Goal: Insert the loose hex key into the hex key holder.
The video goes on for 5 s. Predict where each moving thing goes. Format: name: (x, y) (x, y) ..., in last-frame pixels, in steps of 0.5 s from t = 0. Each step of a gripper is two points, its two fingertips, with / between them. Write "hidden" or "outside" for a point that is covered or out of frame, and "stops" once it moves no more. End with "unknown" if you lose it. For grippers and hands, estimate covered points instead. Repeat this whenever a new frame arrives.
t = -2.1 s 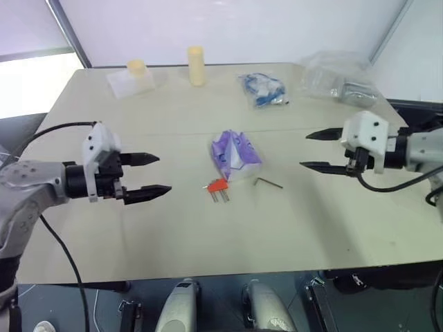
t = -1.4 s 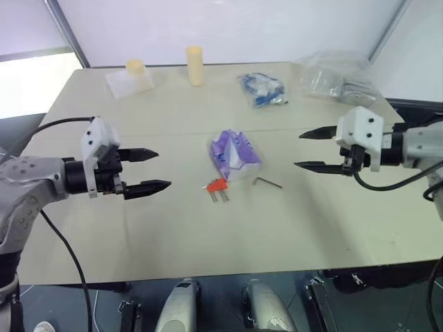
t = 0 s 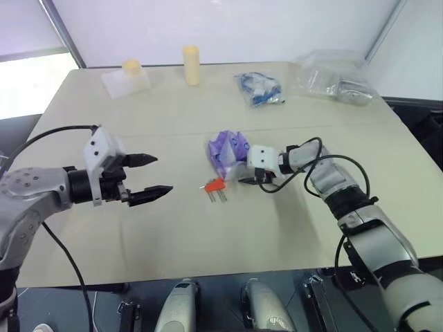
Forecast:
purple tissue pack: (232, 156) (236, 142) (298, 119) (366, 141) (392, 152) (392, 152) (392, 152) (390, 151) (387, 150) (382, 149) (383, 150)
orange hex key holder: (213, 187) (213, 187) (213, 187) (212, 187) (211, 187) (211, 187) (211, 187) (210, 187) (208, 188) (204, 189) (204, 181)
L-shaped metal hex key: (265, 182) (263, 181) (263, 181) (262, 181) (262, 181) hidden (262, 181) (260, 181) stops
left gripper: (158, 159)/(173, 187) (158, 159)/(174, 187) (161, 159)/(176, 187) (165, 161)/(180, 189) (167, 161)/(182, 190) (157, 165)/(172, 194) (152, 173)/(166, 204) (152, 173)/(166, 203) (152, 173)/(167, 203) (152, 173)/(167, 204) (154, 170)/(169, 199)
right gripper: (237, 158)/(237, 181) (241, 150)/(241, 159) (297, 117)/(293, 125) (363, 128)/(356, 139) (285, 115)/(269, 132) (238, 151)/(238, 181) (226, 160)/(229, 186) (220, 163)/(224, 190) (213, 166)/(217, 192) (209, 170)/(211, 194) (209, 172)/(211, 185)

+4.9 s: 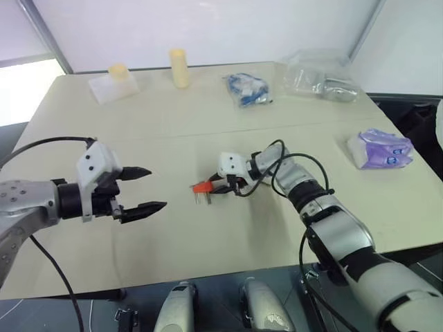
purple tissue pack: (381, 149) (392, 153) stops
orange hex key holder: (203, 189) (210, 150) (204, 121) (198, 125) (198, 127) (199, 126) (197, 131) stops
left gripper: (152, 173)/(167, 203) (161, 157)/(176, 184) (181, 118)/(194, 140) (188, 116)/(201, 135) (194, 124)/(199, 130) (195, 124)/(200, 130) (197, 123)/(203, 133) (195, 122)/(206, 132) (197, 124)/(204, 131) stops
right gripper: (208, 180)/(209, 192) (216, 141)/(217, 154) (212, 111)/(213, 127) (206, 115)/(207, 131) (206, 116)/(207, 132) (208, 115)/(208, 132) (205, 120)/(206, 137) (205, 122)/(206, 138) (205, 120)/(206, 137) (205, 120)/(206, 136) (206, 109)/(206, 141)

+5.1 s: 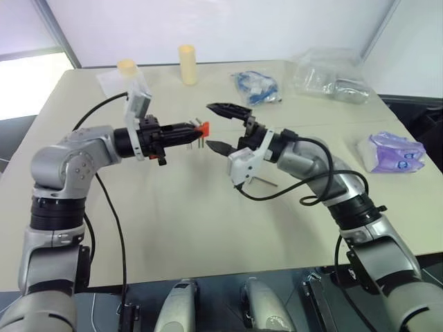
orange hex key holder: (197, 131) (196, 132) (197, 133) (196, 132) (195, 135) (196, 129) (198, 124) (202, 120) (202, 117) (203, 114) (202, 108)
L-shaped metal hex key: (262, 181) (262, 181) (262, 181) (262, 181) (262, 179) (245, 126) (226, 83) (210, 83) (208, 84) (208, 85) (207, 91)
left gripper: (197, 127)/(204, 132) (196, 127)/(203, 134) (197, 128)/(203, 135) (196, 128)/(203, 135) (195, 131)/(201, 138) (196, 125)/(202, 131) (197, 120)/(204, 125) (201, 116)/(207, 121) (201, 113)/(208, 118) (201, 110)/(208, 115) (199, 103)/(206, 108)
right gripper: (206, 106)/(206, 142) (232, 126)/(231, 159) (259, 153)/(257, 181) (257, 166)/(255, 187) (253, 174)/(251, 176) (239, 112)/(236, 116) (225, 62)/(220, 67) (209, 59)/(205, 65) (208, 62)/(203, 67) (208, 63)/(203, 68) (206, 68)/(197, 79)

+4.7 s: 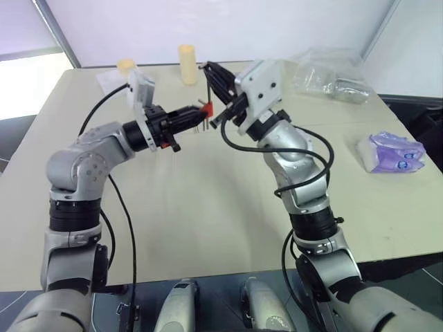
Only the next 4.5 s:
orange hex key holder: (203, 113) (201, 105) (206, 113) (223, 144) (240, 174) (238, 182) (222, 176) (211, 172) stops
L-shaped metal hex key: (208, 84) (206, 94) (212, 114) (230, 145) (247, 177) (245, 185) (229, 178) (219, 174) stops
left gripper: (201, 109)/(208, 114) (198, 100)/(205, 105) (204, 107)/(211, 111) (223, 139)/(229, 142) (242, 170)/(247, 172) (243, 179)/(249, 181) (225, 173)/(236, 175) (204, 168)/(220, 174) (187, 154)/(204, 167) (177, 136)/(195, 154)
right gripper: (208, 62)/(203, 67) (206, 71)/(193, 85) (224, 83)/(206, 114) (255, 89)/(237, 117) (287, 95)/(267, 120) (289, 99)/(271, 123) (284, 99)/(266, 124) (281, 98)/(264, 123) (276, 111)/(262, 137) (272, 133)/(263, 158)

